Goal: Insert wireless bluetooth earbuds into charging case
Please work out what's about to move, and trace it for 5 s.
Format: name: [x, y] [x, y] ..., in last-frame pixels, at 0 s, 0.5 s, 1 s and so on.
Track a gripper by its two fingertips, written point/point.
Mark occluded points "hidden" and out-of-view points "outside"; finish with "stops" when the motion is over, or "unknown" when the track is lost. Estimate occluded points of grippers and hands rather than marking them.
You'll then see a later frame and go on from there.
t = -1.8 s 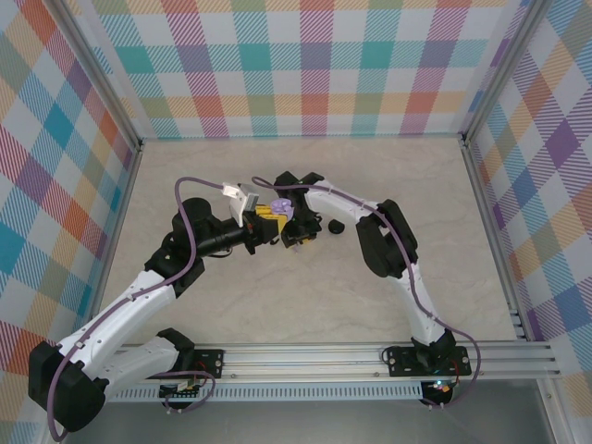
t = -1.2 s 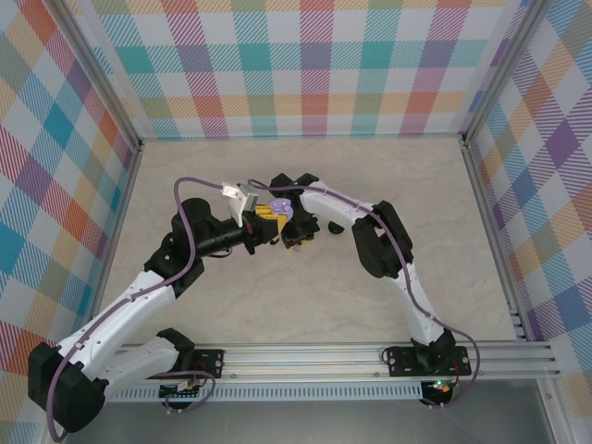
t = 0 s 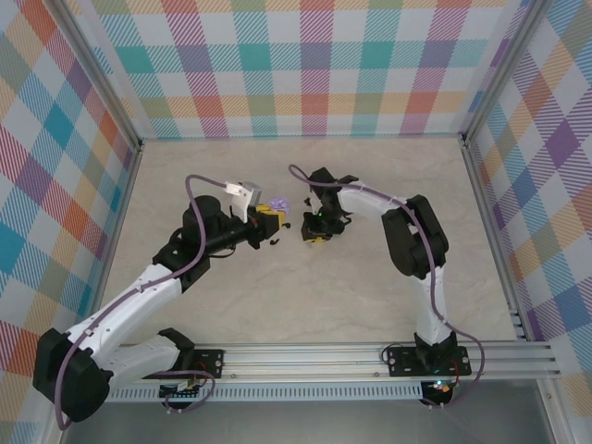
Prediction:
purple charging case: [278, 206] [283, 211] [290, 210] [296, 206] stops
purple earbud: [310, 243] [316, 228] [318, 203] [314, 195] [305, 195] [301, 199] [300, 201] [298, 202] stops
robot's left gripper: [278, 211]/[283, 214] [282, 215]/[287, 217] [290, 213]/[294, 215] [296, 208]/[299, 211] [304, 213]/[307, 217] stops
robot's right gripper: [307, 238]/[313, 238] [316, 220]/[321, 221] [318, 194]/[322, 195] [319, 181]/[323, 180] [306, 189]/[309, 187] [303, 191]/[307, 188] [301, 193]/[305, 190] [301, 194]/[305, 191] [301, 195]/[305, 192] [298, 198]/[303, 194] [299, 202]/[306, 197]

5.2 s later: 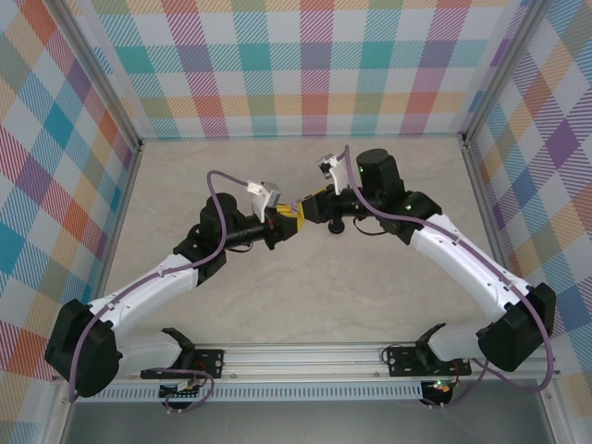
robot's right gripper: [298, 202]/[307, 197] [293, 202]/[303, 195] [292, 204]/[301, 198] [292, 207]/[300, 202] [294, 207]/[300, 203] [296, 205]/[307, 199] [297, 208]/[306, 203] [298, 209]/[304, 205] [299, 211]/[308, 205] [299, 212]/[306, 207] [310, 201]/[318, 197]

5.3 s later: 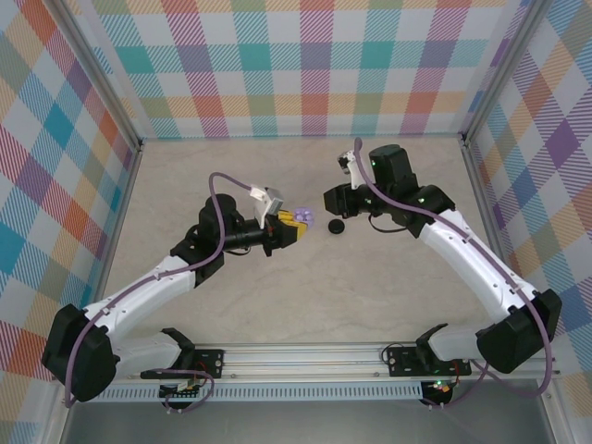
purple charging case: [303, 217] [306, 214] [308, 214] [310, 210] [308, 194] [305, 187] [302, 191] stops
robot's left gripper: [303, 221]/[305, 226] [305, 218]/[307, 223] [307, 217]/[309, 222] [308, 212]/[310, 217] [308, 197]/[312, 199] [301, 194]/[305, 194] [299, 194]/[303, 194] [293, 197]/[306, 195] [279, 192]/[297, 192] [266, 201]/[284, 201] [257, 211]/[276, 210]
robot's right gripper: [324, 195]/[329, 193] [316, 202]/[318, 201] [313, 203]/[315, 202] [318, 202]/[321, 200] [341, 201]/[347, 200] [344, 205]/[351, 204] [345, 209]/[352, 208] [343, 212]/[351, 210] [339, 218]/[348, 216] [331, 215]/[349, 213] [328, 219]/[350, 214]

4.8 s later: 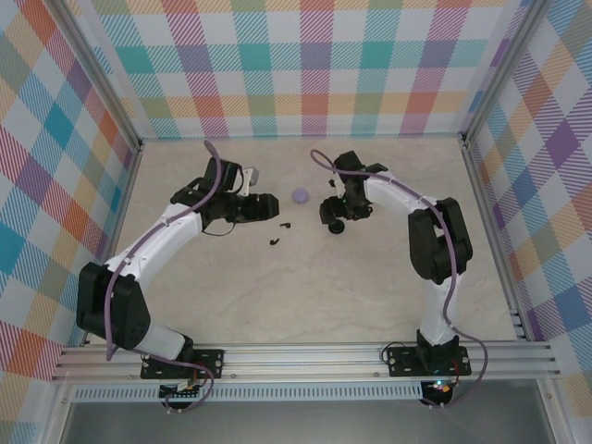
black charging case: [336, 226] [336, 226] [335, 227] [323, 238] [313, 247] stops
robot's left gripper: [259, 212]/[278, 211] [256, 212]/[275, 211] [256, 214]/[275, 213] [256, 217]/[275, 216] [255, 222]/[274, 221] [264, 224]/[282, 222] [286, 234]/[299, 232] [299, 239]/[309, 238] [300, 247]/[310, 245] stops
robot's right gripper: [329, 218]/[351, 213] [328, 222]/[349, 217] [328, 227]/[344, 222] [319, 234]/[330, 227] [304, 252]/[318, 239] [316, 233]/[333, 227] [327, 249]/[333, 249] [322, 251]/[326, 252] [319, 247]/[324, 247] [321, 245]/[327, 245] [316, 236]/[325, 237]

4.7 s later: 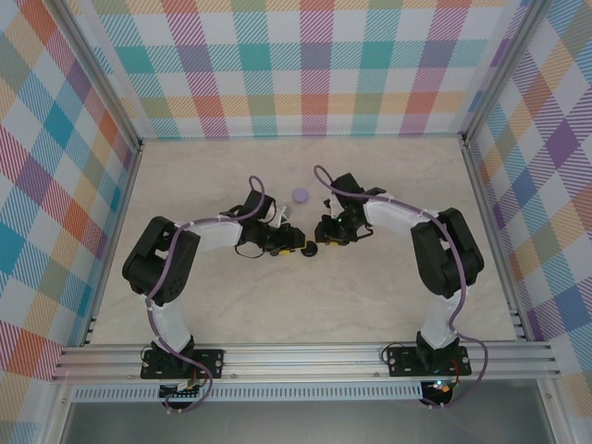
robot's left gripper: [296, 249]/[307, 246] [298, 247]/[308, 244] [300, 250]/[309, 247] [303, 251]/[311, 248] [305, 251]/[312, 248] [309, 249]/[313, 247] [307, 241]/[311, 240] [306, 248]/[310, 246] [303, 250]/[310, 248] stops
robot's right gripper: [319, 238]/[327, 239] [315, 238]/[323, 239] [314, 242]/[321, 243] [314, 242]/[319, 243] [314, 242]/[319, 243] [314, 242]/[320, 244] [329, 217]/[339, 219] [330, 225]/[339, 228] stops

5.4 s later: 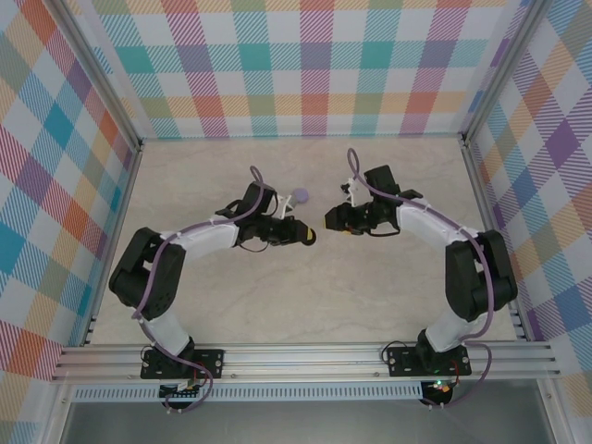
black charging case: [307, 237] [314, 220] [314, 220] [314, 220] [314, 218] [312, 218] [312, 230] [316, 246] stops
robot's left gripper: [307, 237]/[311, 236] [312, 219]/[315, 221] [312, 220]/[314, 221] [313, 220]/[315, 221] [312, 218]/[315, 221] [313, 217]/[315, 218] [310, 234]/[313, 234] [316, 246]/[320, 246] stops
robot's right gripper: [324, 223]/[334, 225] [319, 217]/[326, 215] [318, 219]/[321, 216] [319, 218]/[321, 217] [320, 215]/[323, 213] [322, 212]/[325, 210] [332, 217]/[344, 216] [334, 235]/[346, 237] [332, 238]/[344, 240] stops

